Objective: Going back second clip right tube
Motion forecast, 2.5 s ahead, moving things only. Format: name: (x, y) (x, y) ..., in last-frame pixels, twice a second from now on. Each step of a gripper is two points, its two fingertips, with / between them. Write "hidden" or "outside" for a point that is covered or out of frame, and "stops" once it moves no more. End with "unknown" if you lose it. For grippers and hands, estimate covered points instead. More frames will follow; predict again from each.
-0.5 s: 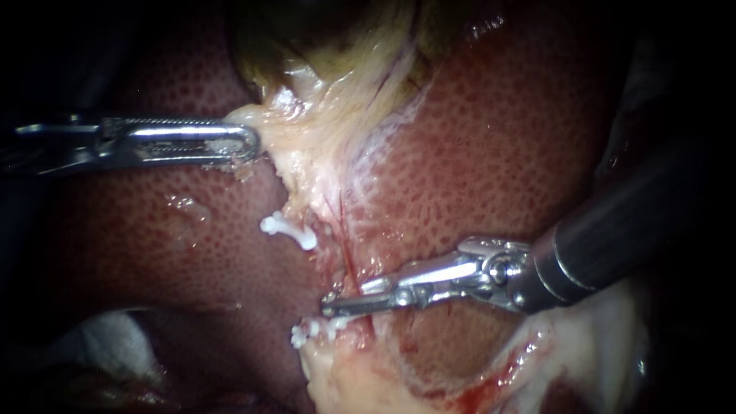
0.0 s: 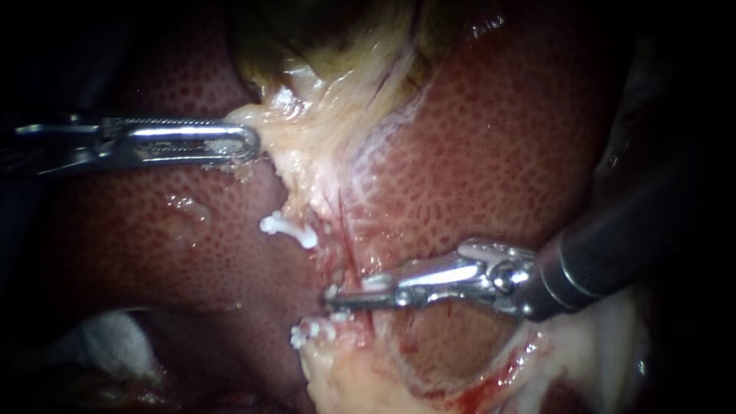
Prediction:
white surgical clip: (358, 292) (347, 279) (350, 283) (355, 282) (366, 282) (370, 282)
green gallbladder with pale neck: (331, 71) (330, 70) (330, 70) (335, 71) (345, 72) (348, 72)
left gripper: (259, 143)/(253, 132) (258, 143)/(252, 132) (256, 143)/(251, 132) (274, 147)/(270, 147) (316, 158)/(314, 173) (337, 164)/(338, 181)
right gripper: (325, 304)/(331, 292) (324, 298)/(354, 248) (420, 279)/(420, 225) (446, 267)/(442, 207) stops

